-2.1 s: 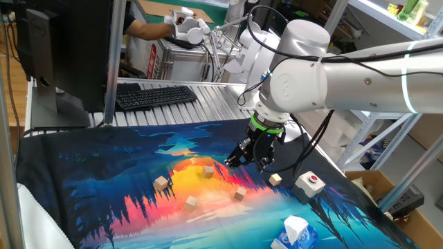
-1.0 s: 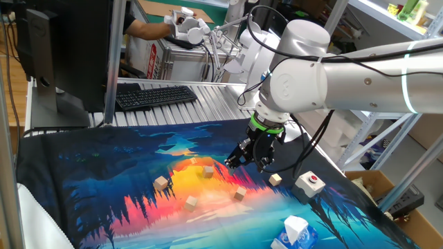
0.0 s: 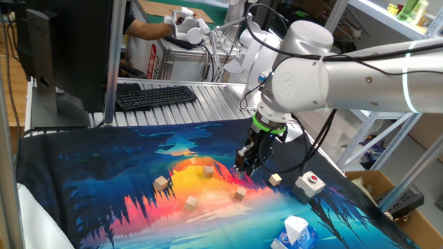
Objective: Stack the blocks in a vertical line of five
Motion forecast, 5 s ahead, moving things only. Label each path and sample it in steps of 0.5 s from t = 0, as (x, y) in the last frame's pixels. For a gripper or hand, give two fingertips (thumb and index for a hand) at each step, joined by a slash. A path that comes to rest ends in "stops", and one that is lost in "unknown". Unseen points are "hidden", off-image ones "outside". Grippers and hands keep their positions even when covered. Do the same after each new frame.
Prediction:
operator's hand: (176, 23)/(183, 20) (176, 23)/(183, 20) (175, 23)/(183, 20) (171, 23)/(186, 18) (167, 23)/(184, 18) (163, 21)/(181, 17) (161, 21)/(179, 16) (160, 21)/(178, 16) (160, 20)/(178, 16) (165, 22)/(179, 19) (170, 25)/(180, 23)
gripper: (237, 177)/(249, 174) (243, 176)/(243, 176) (240, 177)/(240, 177) (230, 180)/(230, 180) (217, 178)/(217, 178) (209, 174)/(209, 174) (202, 173)/(202, 173) stops

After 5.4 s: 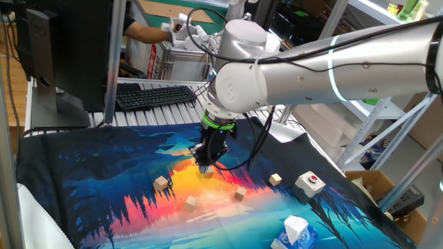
operator's hand: (175, 28)/(181, 26) (179, 28)/(185, 26) (180, 28)/(187, 26) (181, 28)/(187, 26) (181, 28)/(187, 26) (177, 28)/(184, 25) (170, 28)/(182, 24) (165, 29)/(181, 26) (165, 31)/(182, 27) stops
gripper: (202, 172)/(202, 172) (202, 172)/(202, 172) (201, 171)/(201, 171) (201, 172)/(201, 172) (202, 172)/(202, 172) (197, 168)/(197, 168) (185, 167)/(185, 167) (172, 168)/(172, 168) (170, 172)/(170, 172) stops

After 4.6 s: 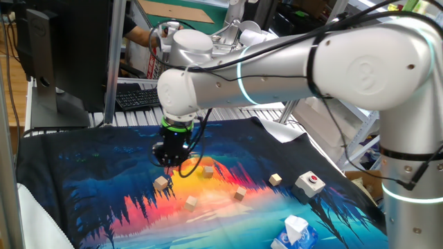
gripper: (168, 172)/(168, 172) (167, 173)/(167, 173) (166, 173)/(166, 173) (162, 176)/(162, 176) (161, 175)/(164, 177) (155, 173)/(170, 181) (156, 174)/(169, 181) (157, 177)/(167, 183) (159, 178)/(166, 181) (158, 178)/(166, 181) (158, 174)/(166, 176)

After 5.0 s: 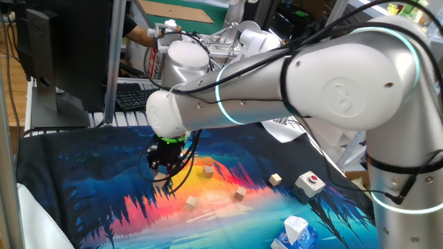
wooden cube: (161, 180) (163, 174) (171, 168) (184, 164) (193, 163) (203, 162) (208, 160) (209, 161) stops
operator's hand: (161, 34)/(179, 29) (162, 30)/(180, 26) (168, 27)/(183, 23) (175, 27)/(187, 24) (178, 29)/(188, 26) (182, 30)/(190, 28) (184, 30)/(191, 28) (185, 31)/(192, 29) stops
gripper: (158, 174)/(166, 176) (161, 168)/(170, 169) (172, 163)/(180, 163) (185, 161)/(192, 159) (195, 160)/(202, 158) (201, 160)/(207, 158) (203, 158)/(210, 156) (205, 160)/(211, 158) (205, 161)/(212, 159) stops

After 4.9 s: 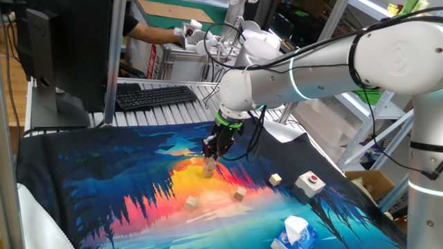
operator's hand: (186, 34)/(193, 31) (186, 35)/(193, 32) (186, 35)/(193, 32) (186, 35)/(193, 32) (186, 35)/(193, 32) (186, 34)/(193, 31) (187, 33)/(194, 30) (189, 31)/(196, 28) (192, 28)/(199, 26) (196, 27)/(202, 24) (198, 27)/(204, 24)
gripper: (207, 162)/(213, 161) (206, 164)/(213, 162) (206, 164)/(212, 163) (206, 164)/(213, 163) (205, 164)/(213, 163) (201, 163)/(219, 162) (203, 161)/(218, 160) (206, 159)/(220, 158) (212, 156)/(224, 153) (222, 151)/(230, 149) (224, 148)/(236, 145)

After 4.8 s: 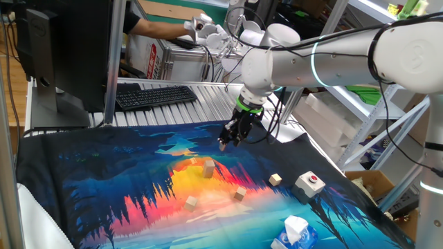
operator's hand: (197, 27)/(204, 24) (198, 27)/(204, 24) (198, 28)/(205, 25) (195, 30)/(202, 27) (191, 30)/(198, 28) (187, 29)/(194, 26) (186, 28)/(193, 25) (188, 28)/(195, 25) (190, 28)/(197, 26) (192, 30)/(199, 27) (194, 32)/(201, 29)
gripper: (223, 149)/(234, 146) (227, 145)/(238, 142) (226, 146)/(238, 143) (226, 146)/(237, 143) (229, 146)/(233, 145) (231, 145)/(231, 145) (231, 145)/(231, 145) (232, 145)/(232, 145) (235, 146)/(235, 146) (247, 152)/(247, 152) (248, 154)/(248, 154)

